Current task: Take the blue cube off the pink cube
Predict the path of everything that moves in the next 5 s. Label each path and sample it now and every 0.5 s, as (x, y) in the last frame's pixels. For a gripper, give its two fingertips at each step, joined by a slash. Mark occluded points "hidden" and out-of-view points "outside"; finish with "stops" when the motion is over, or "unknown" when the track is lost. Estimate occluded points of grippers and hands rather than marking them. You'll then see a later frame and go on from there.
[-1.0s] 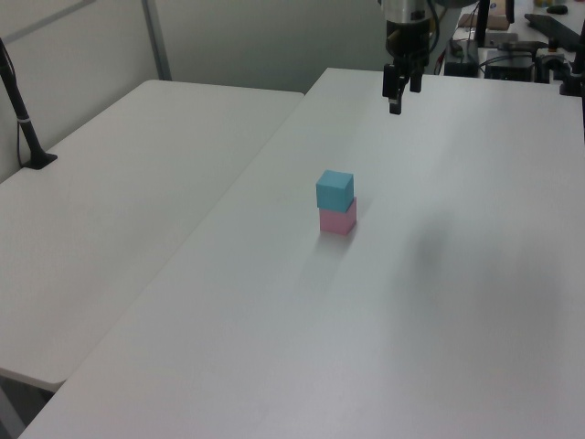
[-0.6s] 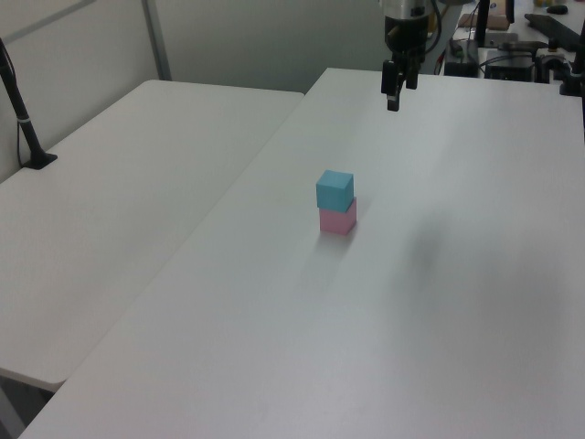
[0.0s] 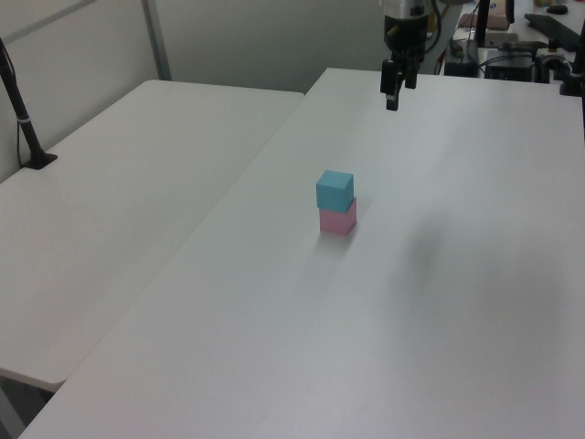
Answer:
blue cube: (335, 191) (335, 191) (335, 191) (335, 191) (335, 190) (334, 190) (335, 191) (335, 191) (335, 192) (341, 185) (354, 168)
gripper: (410, 90)/(393, 110) (382, 119)/(365, 139) (358, 160)/(334, 179) (345, 173)/(322, 193) (345, 174)/(324, 196) (344, 176)/(323, 199) (336, 169)/(314, 191) (340, 167)/(318, 189) (347, 178)/(327, 201) (343, 183)/(330, 197) (362, 156)/(350, 169)

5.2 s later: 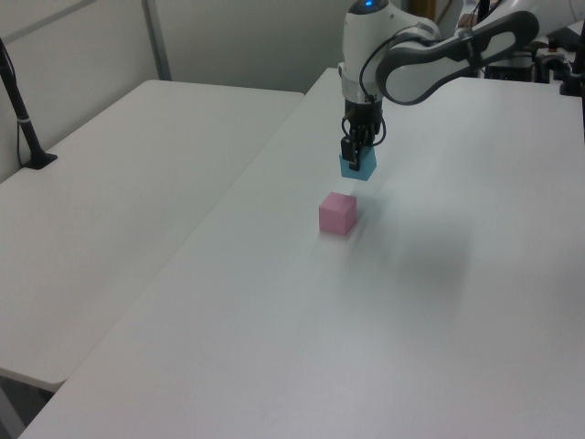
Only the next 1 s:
blue cube: (358, 163) (362, 175) (362, 175)
gripper: (367, 157)/(355, 170) (369, 156)/(352, 177) (380, 128)/(362, 152)

